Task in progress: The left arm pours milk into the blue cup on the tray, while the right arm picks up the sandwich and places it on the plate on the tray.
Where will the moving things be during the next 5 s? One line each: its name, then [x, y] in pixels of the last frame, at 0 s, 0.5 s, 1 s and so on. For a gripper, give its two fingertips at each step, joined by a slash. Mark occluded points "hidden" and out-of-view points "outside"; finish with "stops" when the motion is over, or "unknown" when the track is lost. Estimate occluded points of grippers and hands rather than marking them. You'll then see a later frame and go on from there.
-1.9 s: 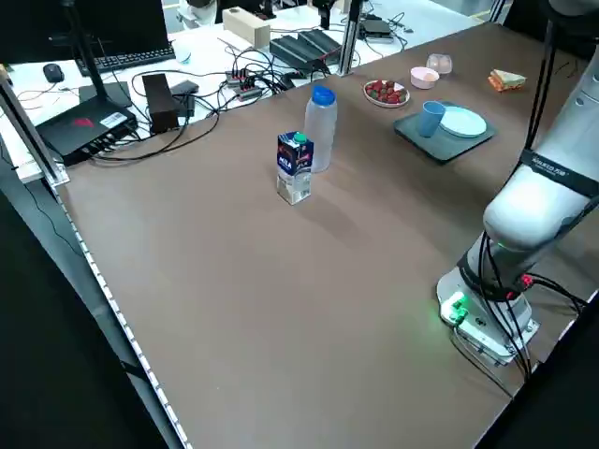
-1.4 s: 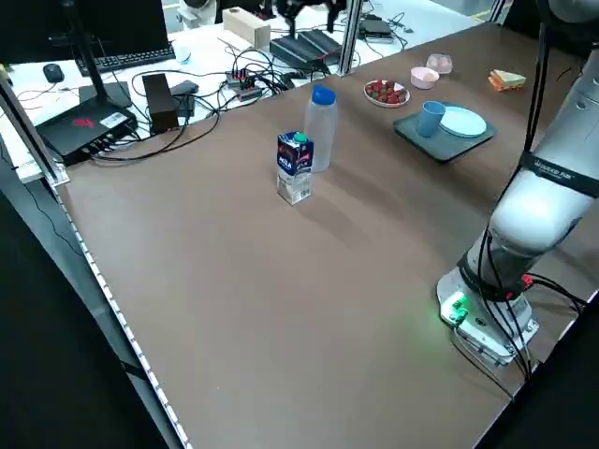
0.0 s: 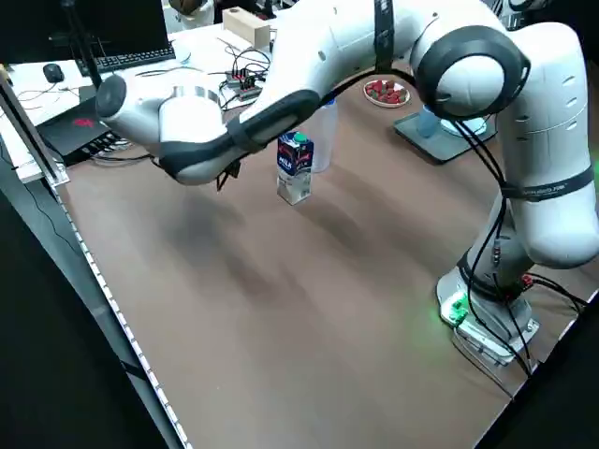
robot's left gripper: [233, 173]/[200, 169] [247, 157]/[216, 152] [261, 155]/[233, 146] [278, 173]/[254, 163] [282, 180]/[261, 166] [288, 176]/[268, 162] [294, 172]/[274, 159] [295, 173]/[274, 160] [295, 181]/[273, 169] [301, 181]/[281, 168] [305, 176]/[285, 163]
robot's right gripper: [509, 71]/[510, 72] [510, 78]/[511, 78] [511, 69]/[511, 69] [500, 58]/[501, 58] [474, 87]/[473, 87] [468, 106]/[468, 106] [466, 107]/[464, 107] [478, 67]/[473, 66] outside outside outside

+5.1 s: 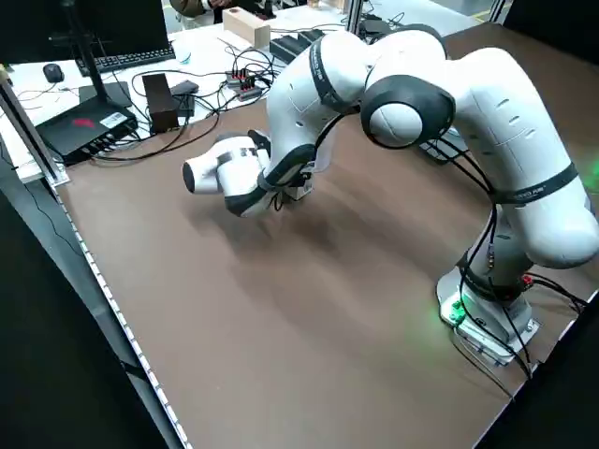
blue and white milk carton: [297, 166] [298, 135] [300, 104] [317, 81] [363, 74] [409, 68] [413, 76] [414, 85] [415, 93] stops
robot's left gripper: [307, 174]/[287, 161] [302, 171]/[289, 162] [291, 129]/[279, 120] [314, 72]/[302, 65] [375, 53]/[361, 49] [410, 76]/[397, 71] [407, 97]/[395, 91] [411, 106]/[400, 99] stops

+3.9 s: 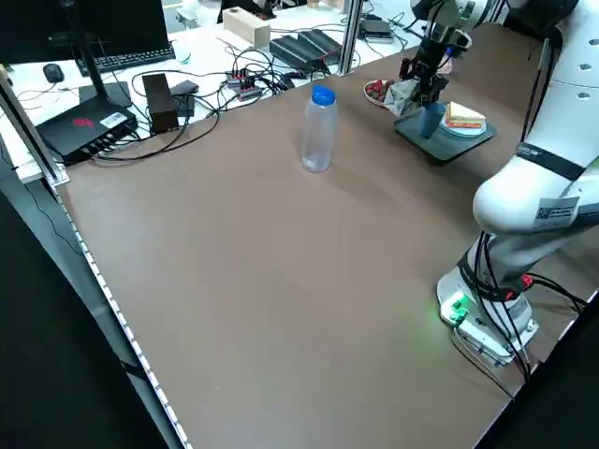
blue and white milk carton: [416, 93] [415, 93] [415, 93] [403, 68] [389, 39] [357, 57] [318, 93] [301, 132] [298, 163] [295, 168] [295, 168]
robot's left gripper: [410, 103]/[400, 96] [408, 105]/[398, 98] [409, 104]/[398, 97] [406, 91]/[395, 85] [391, 48]/[377, 44] [356, 45]/[344, 41] [307, 91]/[296, 84] [305, 146]/[295, 138] [301, 170]/[293, 161] [300, 178]/[291, 169] [297, 185]/[279, 167]

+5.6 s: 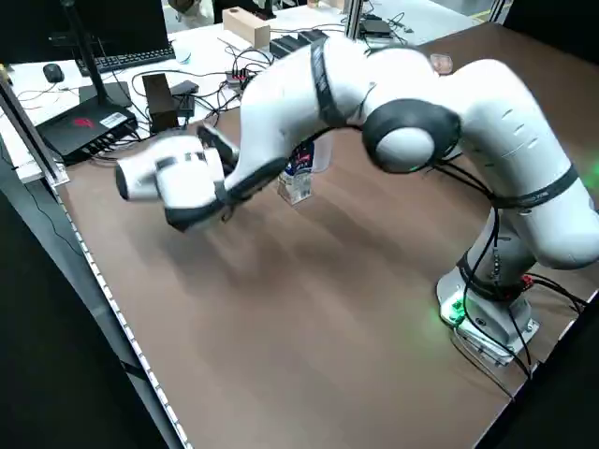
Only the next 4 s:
robot's left gripper: [266, 176]/[244, 159] [265, 116]/[238, 109] [297, 75]/[267, 77] [337, 55]/[305, 61] [366, 47]/[335, 52] [378, 30]/[349, 35] [379, 15]/[350, 22] [378, 20]/[352, 27] [366, 29]/[344, 37]

